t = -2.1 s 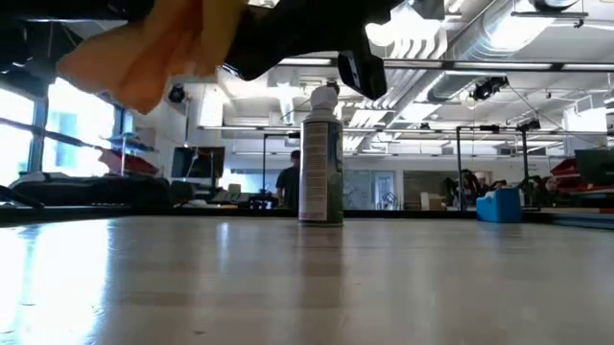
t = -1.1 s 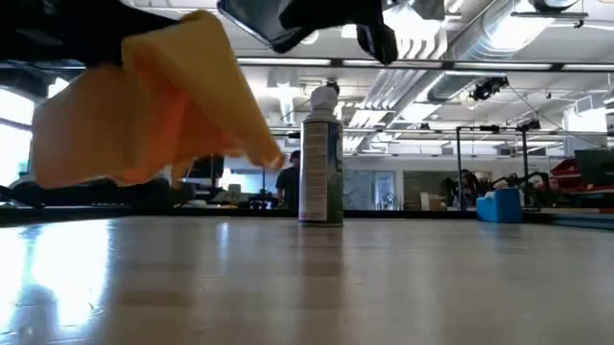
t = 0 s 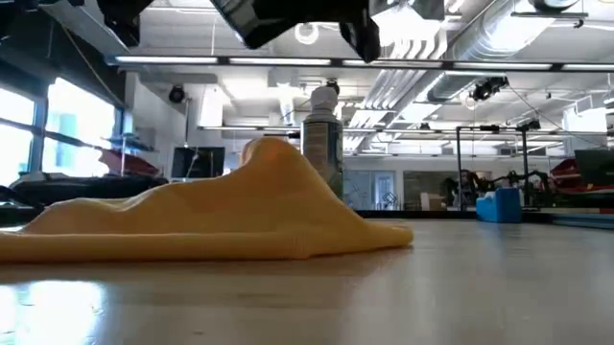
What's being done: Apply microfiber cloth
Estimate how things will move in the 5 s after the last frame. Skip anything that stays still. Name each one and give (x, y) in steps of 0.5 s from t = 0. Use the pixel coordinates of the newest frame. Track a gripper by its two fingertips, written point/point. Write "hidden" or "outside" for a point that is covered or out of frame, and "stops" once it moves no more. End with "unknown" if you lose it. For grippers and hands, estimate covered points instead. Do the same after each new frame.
black smartphone: (254, 10) (249, 8) hidden hidden hidden hidden hidden hidden (205, 0) (212, 0) (224, 2)
right gripper: (257, 13)/(259, 2) (247, 11)/(250, 0) outside outside outside outside outside outside outside outside (245, 4)/(252, 8)

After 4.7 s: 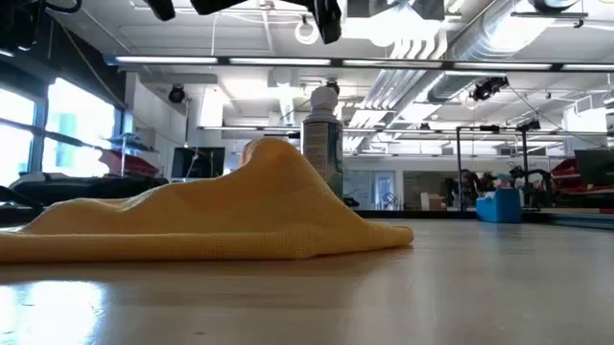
orange microfiber cloth: (211, 213) (211, 213) (211, 213) (211, 213) (211, 213) (211, 213) (211, 213) (211, 213) (209, 219) (163, 222) (163, 225)
black smartphone: (217, 0) (210, 24) (130, 119) (53, 176) (24, 197) (48, 198) (45, 207) (41, 216) (43, 223) hidden hidden
left gripper: outside outside (173, 80)/(184, 72) (101, 151)/(123, 171) (50, 206)/(69, 197) (100, 204)/(106, 200) (102, 206)/(110, 203) (105, 208)/(115, 205) (139, 150)/(163, 162) (182, 59)/(189, 31) (108, 206)/(169, 197)
right gripper: outside (248, 4)/(258, 16) (253, 17)/(278, 59) (218, 78)/(251, 118) (208, 71)/(240, 108) (208, 73)/(241, 110) (237, 107)/(265, 132) (265, 141)/(289, 154) (278, 233)/(303, 233) (178, 59)/(210, 107) (270, 40)/(288, 77)

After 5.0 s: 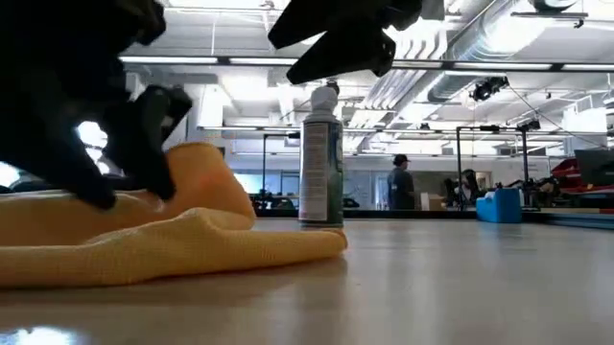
orange microfiber cloth: (163, 225) (203, 212) (280, 121) (328, 107) (332, 155) (332, 181) (322, 189) (316, 194) (314, 192) (312, 190) (330, 200)
left gripper: (108, 206)/(169, 197) (119, 200)/(228, 180) (248, 86)/(299, 72) (341, 47)/(340, 40) (352, 82)/(348, 75) (350, 78)/(340, 71) (318, 114)/(310, 109) (300, 133)/(295, 129) (304, 127)/(300, 122) (308, 120)/(305, 115) (259, 82)/(257, 72)
right gripper: (270, 40)/(288, 77) outside outside (386, 107)/(397, 120) (368, 125)/(384, 141) (370, 143)/(390, 154) (361, 138)/(371, 143) (353, 140)/(358, 142) (349, 152)/(354, 155) (344, 165)/(350, 169) (377, 131)/(382, 142)

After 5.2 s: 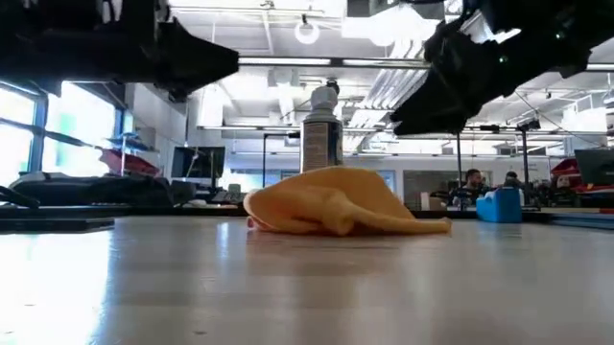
left gripper: (239, 67)/(238, 55) (200, 64)/(195, 49) (187, 45)/(181, 29) (174, 26)/(167, 10) (157, 16)/(149, 4) (138, 8)/(130, 2) (119, 0)/(111, 0) (135, 5)/(130, 3) (138, 11)/(135, 5) (131, 4)/(127, 1) (131, 20)/(126, 16)
right gripper: (390, 117)/(394, 131) (420, 59)/(420, 80) (448, 43)/(447, 61) (476, 27)/(474, 42) (485, 29)/(484, 42) (490, 34)/(488, 47) (495, 40)/(493, 52) (483, 71)/(479, 84) (479, 79)/(476, 89) (476, 86)/(474, 94) (477, 86)/(475, 94)

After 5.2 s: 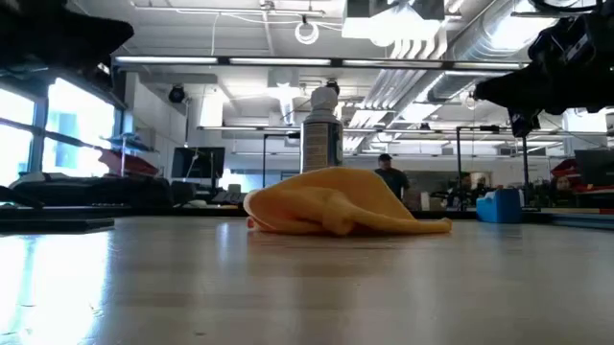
left gripper: (133, 33)/(129, 26) (135, 50)/(132, 44) (140, 59)/(137, 53) (133, 40)/(130, 34) (116, 22)/(113, 15) (121, 35)/(119, 29) (127, 48)/(125, 42) (136, 58)/(133, 52) (143, 66)/(140, 60) stops

